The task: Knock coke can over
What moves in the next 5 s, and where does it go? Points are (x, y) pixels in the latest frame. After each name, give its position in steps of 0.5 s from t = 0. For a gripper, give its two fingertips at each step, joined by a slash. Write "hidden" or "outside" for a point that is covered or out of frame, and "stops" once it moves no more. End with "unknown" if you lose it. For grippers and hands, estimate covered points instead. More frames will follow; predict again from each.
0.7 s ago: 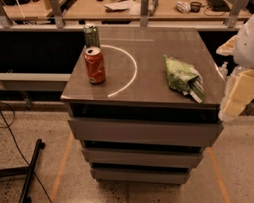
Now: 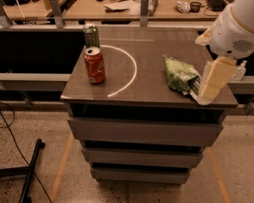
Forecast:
red coke can: (95, 65) (95, 65) (95, 65) (95, 65) (95, 65) (95, 65) (95, 65) (95, 65) (95, 65) (93, 65) (92, 59)
robot gripper: (202, 102)/(196, 42) (171, 89)/(166, 34) (139, 75)/(135, 26) (115, 68)/(114, 23) (108, 74)/(112, 32) (100, 79)/(110, 40) (96, 80)/(106, 46) (92, 78)/(101, 51) (88, 76)/(96, 55) (87, 74)/(94, 57) (87, 70)/(92, 53)

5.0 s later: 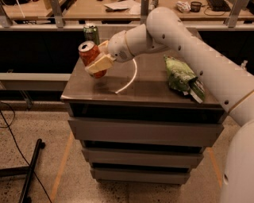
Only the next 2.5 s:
red coke can: (92, 59) (93, 57) (104, 54) (120, 53) (132, 58) (123, 66)
robot gripper: (87, 70)/(92, 53) (90, 69)/(94, 51) (102, 66)/(105, 49) (117, 66)/(119, 48) (129, 70)/(132, 52) (130, 79)/(134, 53)

